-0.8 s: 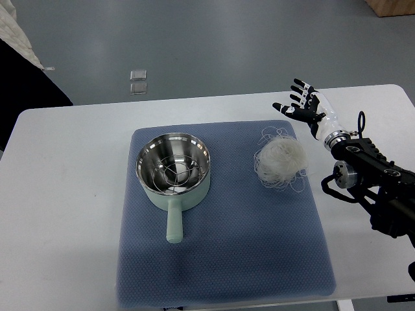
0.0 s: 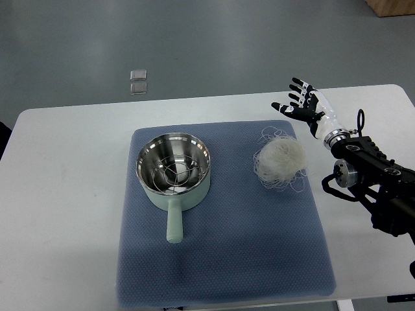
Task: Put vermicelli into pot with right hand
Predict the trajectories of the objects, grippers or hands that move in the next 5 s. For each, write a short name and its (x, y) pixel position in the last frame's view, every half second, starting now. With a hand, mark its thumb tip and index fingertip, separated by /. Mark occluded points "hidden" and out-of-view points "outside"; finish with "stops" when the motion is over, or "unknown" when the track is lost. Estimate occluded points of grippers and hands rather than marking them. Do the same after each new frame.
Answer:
white vermicelli bundle: (281, 159) (281, 159) (281, 159) (281, 158) (280, 157) (280, 156) (240, 157) (200, 159) (168, 160) (170, 156) (171, 155)
right robot hand: (272, 104)/(293, 79) (267, 110)/(269, 75) (261, 117)/(245, 71) (267, 132)/(251, 97) (273, 147)/(258, 124) (279, 163)/(264, 150) (240, 161)/(218, 143) (201, 160)/(173, 136) (181, 146)/(155, 115) (233, 84)/(239, 38) (278, 93)/(301, 68)

